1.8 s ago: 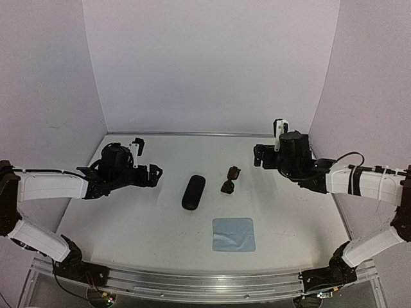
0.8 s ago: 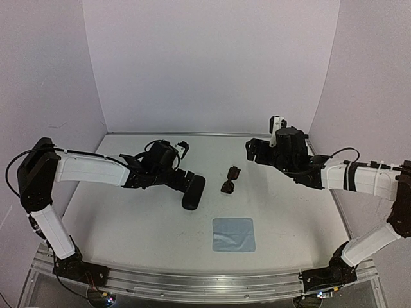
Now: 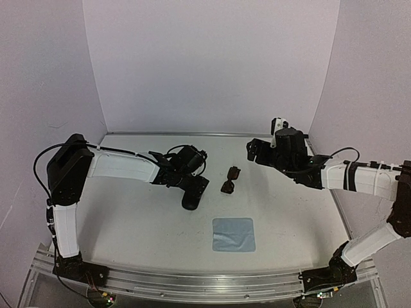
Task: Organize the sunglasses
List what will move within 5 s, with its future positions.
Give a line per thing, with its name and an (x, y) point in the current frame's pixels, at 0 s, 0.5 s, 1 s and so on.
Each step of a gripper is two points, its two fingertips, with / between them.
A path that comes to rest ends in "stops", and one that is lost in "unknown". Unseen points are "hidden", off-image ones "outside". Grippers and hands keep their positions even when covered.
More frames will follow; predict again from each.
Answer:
robot's left gripper: (183, 176)/(203, 188) (184, 178)/(204, 189) (182, 183)/(202, 194) (184, 185)/(202, 194) (185, 187)/(200, 194) (185, 187)/(199, 194) (185, 184)/(197, 188) (177, 178)/(196, 180) (187, 183)/(207, 187) (184, 188)/(203, 195) (184, 188)/(202, 195)
robot's right gripper: (248, 145)/(269, 150) (248, 145)/(269, 151) (248, 145)/(269, 151) (249, 147)/(270, 153) (249, 148)/(270, 153) (249, 149)/(270, 155) (246, 150)/(267, 155) (242, 151)/(263, 155) stops

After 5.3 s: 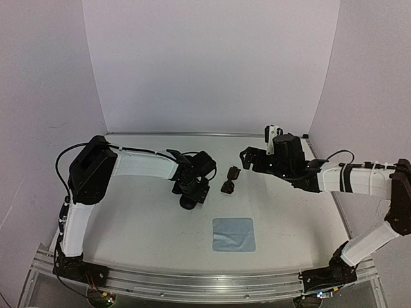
black glasses case with beige lining: (193, 193) (194, 190) (195, 184) (199, 174) (203, 164) (206, 163) (208, 163) stops
robot's left gripper: (184, 192)/(202, 198) (185, 192)/(200, 198) (186, 185)/(202, 189) (190, 176)/(204, 174) (198, 170)/(209, 163) (203, 170)/(211, 163) (204, 170)/(211, 162) (206, 168)/(211, 159) stops
robot's right gripper: (241, 154)/(263, 158) (241, 154)/(263, 158) (238, 156)/(259, 160) (227, 155)/(244, 157) (219, 161)/(233, 163) (215, 160)/(225, 163) (214, 157)/(221, 161) (213, 156)/(218, 161) (213, 153)/(215, 158) stops

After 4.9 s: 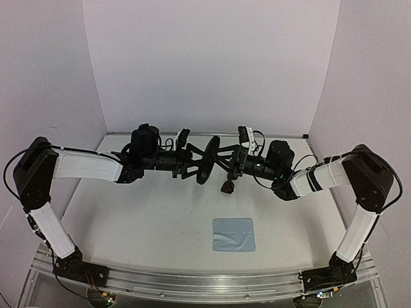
black glasses case with beige lining: (208, 160) (208, 160) (209, 161) (208, 162) (205, 162) (192, 153) (191, 161) (192, 166) stops
robot's left gripper: (206, 167)/(211, 158) (206, 168)/(212, 159) (207, 169)/(212, 160) (205, 169)/(211, 161) (200, 167)/(204, 159) (191, 158)/(194, 148) (188, 168)/(194, 159) (187, 173)/(196, 166) (190, 170)/(197, 161) stops
robot's right gripper: (212, 152)/(214, 159) (211, 154)/(212, 160) (211, 154)/(212, 160) (211, 155)/(212, 161) (210, 154)/(209, 160) (210, 154)/(209, 159) (204, 145)/(210, 152) (198, 152)/(207, 158) (196, 153)/(204, 159) stops

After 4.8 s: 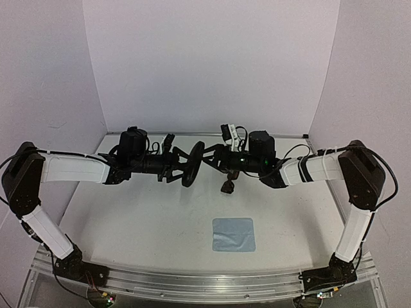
black glasses case with beige lining: (193, 164) (192, 164) (190, 165) (188, 164) (188, 165) (188, 169) (189, 174) (191, 176) (190, 179) (186, 180) (180, 181)
robot's left gripper: (189, 170)/(196, 160) (187, 170)/(193, 160) (184, 170)/(190, 160) (182, 169)/(188, 159) (179, 163)/(185, 154) (179, 168)/(186, 160) (178, 175)/(185, 167) (183, 174)/(189, 166) (184, 178)/(189, 169) (182, 184)/(189, 174) (173, 187)/(181, 177)
robot's right gripper: (197, 155)/(204, 160) (198, 157)/(206, 162) (199, 159)/(207, 163) (198, 159)/(207, 163) (199, 166)/(208, 170) (201, 167)/(212, 171) (202, 166)/(214, 170) (207, 161)/(221, 166) (215, 167)/(231, 171) (218, 168)/(234, 172) (219, 169)/(234, 173)

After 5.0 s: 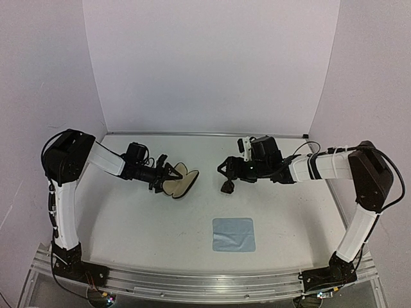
robot's left gripper: (174, 187)/(182, 177) (163, 186)/(175, 178) (148, 184)/(164, 178) (143, 180)/(161, 174) (180, 203)/(201, 201) (191, 200)/(212, 198) (179, 186)/(201, 184) (161, 170)/(181, 167) (178, 165)/(195, 165) (181, 176)/(197, 179) (182, 181)/(195, 185)
robot's right gripper: (219, 169)/(234, 173) (219, 169)/(235, 173) (220, 171)/(236, 174) (233, 174)/(251, 177) (250, 197)/(268, 199) (250, 207)/(269, 208) (241, 198)/(260, 198) (213, 169)/(233, 170) (212, 171)/(232, 171) (217, 168)/(237, 169) (220, 169)/(240, 170)

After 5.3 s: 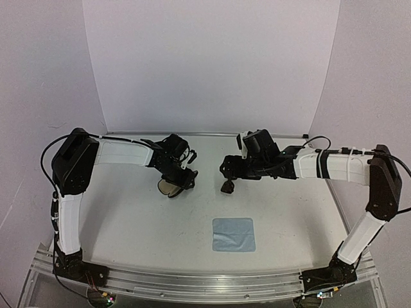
black glasses case with beige lining: (177, 180) (178, 181) (181, 185) (185, 188) (187, 193) (188, 198) (185, 197) stops
robot's left gripper: (183, 183)/(193, 187) (187, 186)/(194, 188) (192, 192)/(199, 192) (197, 193)/(203, 194) (193, 205)/(200, 206) (188, 210)/(195, 212) (182, 207)/(191, 210) (180, 199)/(191, 203) (180, 187)/(191, 191) (190, 188)/(202, 192) (200, 209)/(214, 212)
robot's right gripper: (221, 169)/(240, 170) (221, 168)/(241, 170) (224, 169)/(244, 171) (227, 169)/(246, 171) (227, 170)/(246, 172) (226, 171)/(245, 173) (226, 171)/(245, 174) (225, 172)/(244, 174) (225, 170)/(244, 172) (226, 173)/(245, 175) (237, 194)/(256, 195)

